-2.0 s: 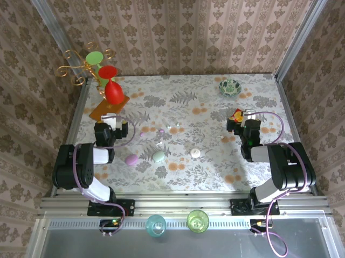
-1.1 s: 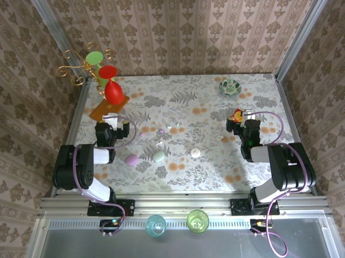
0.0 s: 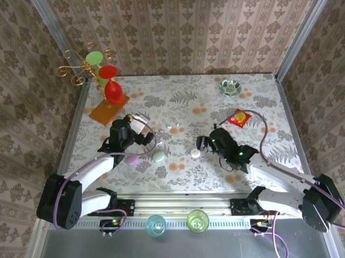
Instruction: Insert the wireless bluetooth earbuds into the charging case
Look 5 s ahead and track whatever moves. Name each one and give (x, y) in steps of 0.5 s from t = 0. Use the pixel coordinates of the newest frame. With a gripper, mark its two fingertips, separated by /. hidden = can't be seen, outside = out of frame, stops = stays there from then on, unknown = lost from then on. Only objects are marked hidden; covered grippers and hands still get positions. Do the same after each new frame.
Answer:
white round charging case: (195, 153) hidden hidden (194, 153) hidden hidden hidden hidden hidden (174, 134) (175, 134)
robot's left gripper: (137, 118)/(153, 129) (136, 116)/(153, 127) (134, 119)/(151, 130) (133, 120)/(150, 131) (133, 121)/(150, 131) (133, 121)/(150, 131) (136, 117)/(153, 125) (156, 129)/(165, 135) (167, 132)/(172, 135) (173, 133)/(174, 134) (172, 135)/(172, 136)
robot's right gripper: (201, 139)/(220, 140) (191, 153)/(207, 156) (185, 150)/(200, 152) (181, 148)/(197, 145) (188, 154)/(199, 150) (191, 154)/(199, 151) (186, 146)/(192, 141) (181, 141)/(184, 133) (175, 138)/(177, 128) (174, 137)/(176, 128) (174, 143)/(178, 122)

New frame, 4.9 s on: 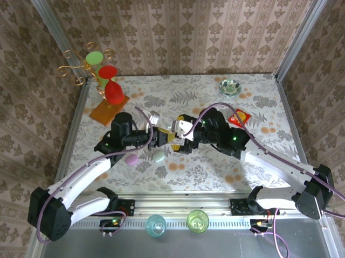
white round charging case: (175, 134) (176, 132) (176, 136) (176, 135) (175, 133) (176, 131) (176, 129) (177, 126) (177, 127) stops
robot's left gripper: (173, 135)/(173, 136) (173, 133)/(174, 134) (174, 138)/(174, 139) (174, 136)/(174, 138) (174, 135)/(174, 136) (174, 135)/(174, 136) (174, 134)/(174, 136) (176, 128)/(176, 130) (175, 130)/(175, 131) stops
robot's right gripper: (173, 144)/(176, 123) (178, 138)/(183, 119) (181, 126)/(187, 112) (179, 136)/(182, 118) (179, 132)/(183, 116) (179, 127)/(184, 113) (178, 121)/(185, 108) (206, 105)/(219, 102) (217, 124)/(230, 127) (220, 132)/(227, 135) (220, 137)/(226, 138)

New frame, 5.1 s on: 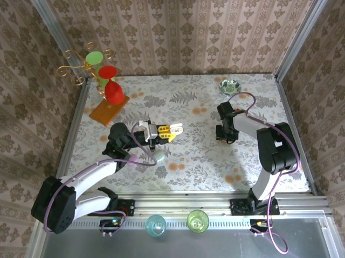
white round charging case: (176, 129) (175, 130) (174, 131) (174, 131) (174, 131) (175, 128) (177, 117) (183, 112) stops
white earbud: hidden (222, 138) (223, 138) hidden hidden hidden hidden (191, 111) (186, 111) stops
robot's left gripper: (174, 131)/(175, 133) (173, 132)/(173, 134) (172, 133)/(172, 135) (172, 134)/(172, 136) (171, 134)/(172, 136) (173, 131)/(173, 133) (175, 120)/(176, 122) (181, 116)/(182, 117) stops
robot's right gripper: (221, 138)/(226, 139) (218, 136)/(226, 135) (220, 140)/(226, 135) (222, 141)/(226, 137) (222, 141)/(224, 139) (212, 130)/(215, 129) (202, 114)/(205, 113) (192, 107)/(194, 106) (186, 108)/(188, 107) stops

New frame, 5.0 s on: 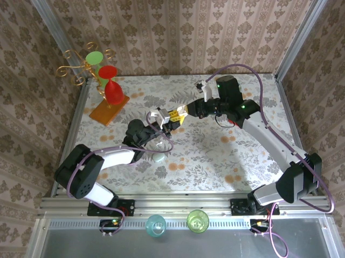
white round charging case: (182, 111) (182, 110) (182, 110) (177, 109) (162, 110) (155, 111) stops
white earbud: (185, 111) (184, 111) (183, 112) (178, 112) (163, 113) (157, 114) stops
robot's left gripper: (182, 114)/(183, 115) (181, 114)/(182, 115) (183, 113)/(184, 114) (175, 113)/(176, 114) (158, 112)/(160, 114) (155, 116)/(156, 117) stops
robot's right gripper: (185, 109)/(187, 108) (185, 109)/(187, 108) (184, 109)/(193, 106) (195, 111)/(206, 107) (180, 125)/(191, 124) (158, 131)/(168, 129) (156, 137)/(164, 133) (160, 142)/(168, 136) (162, 145)/(170, 139) (160, 145)/(165, 138) (160, 145)/(163, 139)

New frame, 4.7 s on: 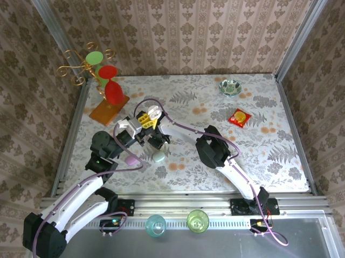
white round charging case: (155, 112) (155, 112) (155, 112) (155, 112) (156, 113) (158, 113) (162, 113) (165, 111) (164, 111) stops
white earbud: (156, 114) (156, 114) (156, 114) (157, 115) (158, 115) (160, 116) (164, 115) (167, 113) hidden hidden hidden
robot's left gripper: (154, 117)/(155, 118) (154, 117)/(155, 118) (154, 117)/(155, 118) (154, 117)/(155, 119) (155, 117)/(156, 119) (157, 118)/(158, 119) (161, 116)/(163, 118) (164, 115)/(165, 116) (163, 114)/(164, 115) stops
robot's right gripper: (160, 145)/(164, 139) (161, 145)/(164, 140) (164, 144)/(167, 139) (163, 144)/(166, 140) (164, 143)/(166, 140) (177, 136)/(180, 134) (188, 112)/(191, 111) (170, 107)/(174, 105) (160, 108)/(164, 106) stops

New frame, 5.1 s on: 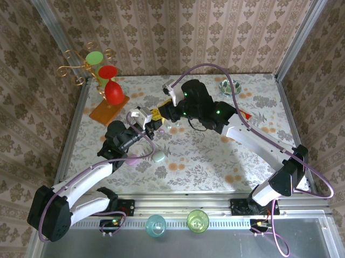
white round charging case: (163, 109) (163, 109) (167, 113) (169, 117) (171, 120) (175, 127) (177, 131) (183, 120) (191, 113) (200, 114) hidden
robot's left gripper: (162, 112)/(163, 113) (162, 112)/(164, 113) (164, 112)/(166, 114) (167, 119)/(168, 120) (167, 120)/(168, 121) (174, 130)/(174, 132) (174, 131)/(175, 133) (174, 123)/(176, 136) (160, 111)/(173, 128) (154, 116)/(169, 129) (149, 125)/(164, 137)
robot's right gripper: (159, 108)/(162, 106) (158, 109)/(164, 105) (163, 103)/(174, 96) (165, 109)/(180, 102) (175, 114)/(188, 108) (184, 135)/(186, 121) (181, 136)/(181, 126) (181, 129)/(181, 125) (194, 113)/(196, 112) (199, 116)/(203, 117) (201, 114)/(214, 114)

